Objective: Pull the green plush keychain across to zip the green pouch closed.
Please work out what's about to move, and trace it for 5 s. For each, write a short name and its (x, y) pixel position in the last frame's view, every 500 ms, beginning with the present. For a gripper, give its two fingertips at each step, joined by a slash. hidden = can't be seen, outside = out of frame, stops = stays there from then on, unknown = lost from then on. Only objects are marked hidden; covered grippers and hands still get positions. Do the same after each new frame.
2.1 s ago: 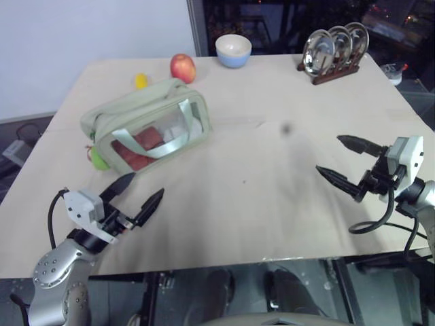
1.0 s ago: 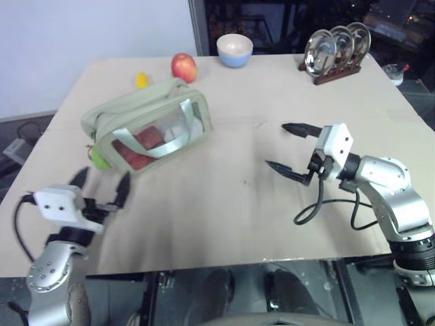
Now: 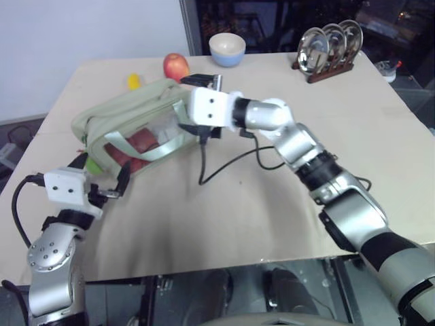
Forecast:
green zippered pouch: (139, 127) (126, 132) (126, 132) (125, 133) (122, 134) (124, 133) (126, 132) (126, 132) (127, 132) (130, 132) (133, 131)
green plush keychain: (93, 162) (81, 167) (81, 167) (82, 167) (77, 169) (79, 169) (81, 167) (81, 167) (82, 167) (82, 168) (85, 166)
left gripper: (88, 151)/(129, 161) (92, 171)/(132, 180) (88, 172)/(129, 180) (81, 163)/(124, 170) (86, 164)/(128, 171) (74, 173)/(118, 177) (76, 170)/(121, 174) (85, 168)/(126, 174) (83, 157)/(125, 168) (88, 93)/(126, 126) (103, 96)/(136, 126)
right gripper: (180, 80)/(178, 125) (167, 86)/(167, 126) (168, 96)/(168, 127) (179, 90)/(179, 122) (174, 86)/(173, 123) (173, 96)/(172, 124) (185, 99)/(181, 122) (186, 109)/(175, 124) (182, 109)/(172, 129) (241, 136)/(237, 177) (263, 128)/(252, 168)

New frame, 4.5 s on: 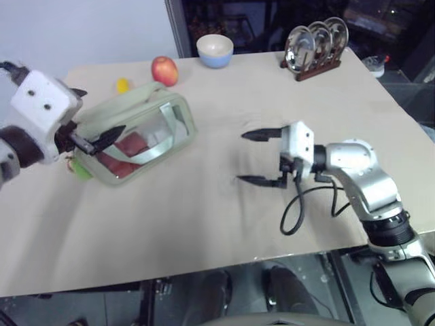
green zippered pouch: (130, 132) (133, 131) (135, 129) (139, 128) (175, 132) (216, 139) (212, 139) (221, 139) (219, 141) stops
green plush keychain: (82, 168) (85, 166) (88, 163) (91, 161) (123, 156) (158, 154) (154, 156) (163, 152) (162, 155) stops
left gripper: (88, 93)/(126, 126) (103, 96)/(136, 126) (119, 99)/(146, 126) (138, 106)/(151, 121) (180, 116)/(187, 123) (212, 123)/(216, 129) (160, 121)/(173, 137) (125, 154)/(150, 169) (145, 151)/(169, 167) (151, 155)/(174, 173) (151, 160)/(175, 176)
right gripper: (241, 136)/(237, 177) (263, 128)/(252, 168) (284, 120)/(268, 159) (289, 121)/(272, 160) (301, 122)/(283, 160) (303, 122)/(285, 160) (251, 120)/(242, 157) (238, 128)/(236, 147) stops

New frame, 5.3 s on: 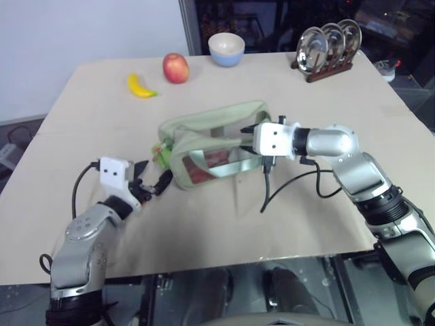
green zippered pouch: (217, 143) (217, 143) (216, 143) (215, 144) (218, 143) (219, 143) (219, 143) (218, 142) (214, 139) (209, 136) (207, 139)
green plush keychain: (162, 156) (154, 141) (168, 125) (184, 116) (187, 114) (182, 111) (179, 109) (188, 101) (211, 81) (249, 64) (277, 131)
left gripper: (149, 160)/(171, 170) (152, 153)/(162, 157) (164, 126)/(168, 129) (162, 105)/(171, 112) (161, 137)/(175, 148) (173, 160)/(182, 165) (179, 162)/(184, 164) (179, 162)/(182, 163) (174, 160)/(178, 162) (169, 159)/(173, 160) (167, 158)/(171, 159)
right gripper: (240, 130)/(239, 146) (239, 130)/(239, 147) (238, 130)/(238, 147) (237, 130)/(235, 151) (237, 123)/(233, 158) (218, 93)/(206, 134) (198, 85)/(176, 115) (201, 91)/(180, 108) (220, 75)/(210, 85) (254, 61)/(252, 65) (277, 132)/(275, 135)

